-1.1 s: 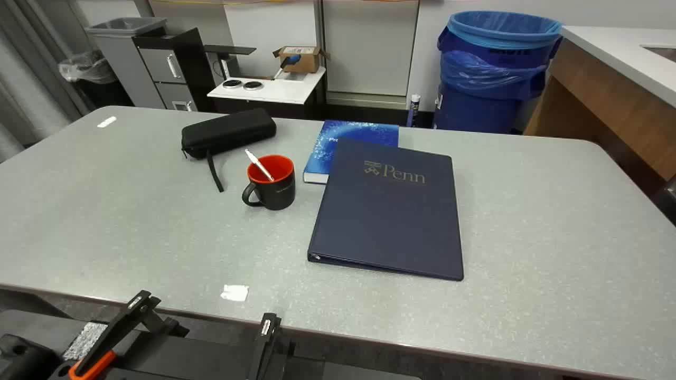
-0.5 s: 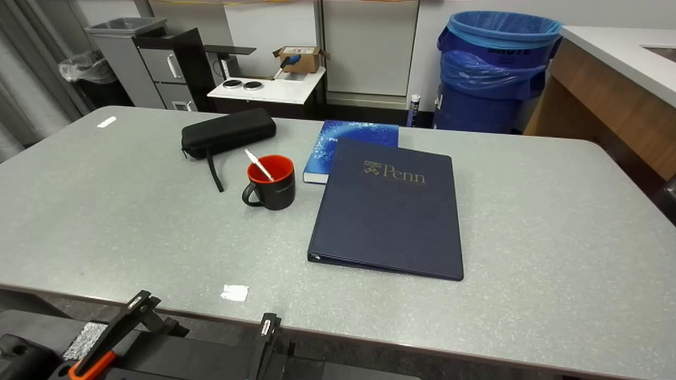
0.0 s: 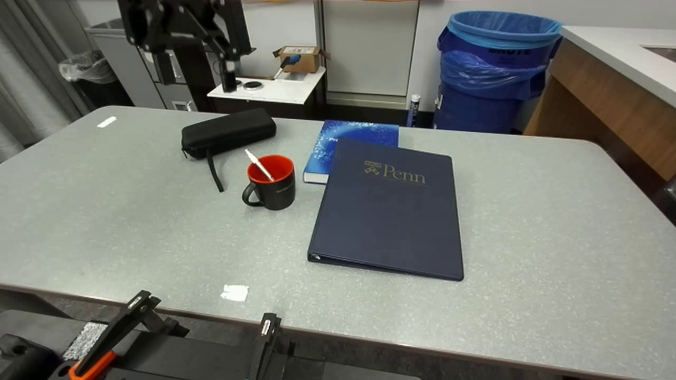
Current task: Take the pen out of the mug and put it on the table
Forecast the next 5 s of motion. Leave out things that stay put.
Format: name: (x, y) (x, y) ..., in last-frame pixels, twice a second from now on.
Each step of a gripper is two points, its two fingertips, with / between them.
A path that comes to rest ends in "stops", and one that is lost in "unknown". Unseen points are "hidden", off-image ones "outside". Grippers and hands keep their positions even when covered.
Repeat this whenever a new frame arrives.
white pen: (264, 171) (264, 171) (264, 171) (264, 171) (264, 171) (264, 171) (264, 171) (262, 169) (226, 156) (193, 148) (199, 196)
black robot gripper: (169, 82)/(230, 90) (201, 126)/(250, 129) (207, 130)/(252, 133) (226, 141)/(260, 142) (236, 151)/(262, 150) (238, 158)/(257, 157) (243, 159)/(256, 158) (246, 156)/(253, 154) (205, 142)/(213, 139) (168, 132)/(177, 129) (183, 178)/(192, 176)

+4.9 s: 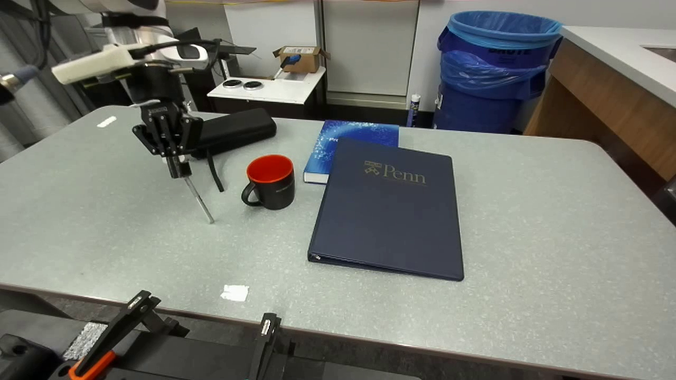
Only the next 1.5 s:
white pen: (196, 196) (216, 197) stops
black robot gripper: (177, 177)/(187, 175) (219, 184)/(228, 178) (216, 173)/(239, 169) (212, 165)/(245, 161)

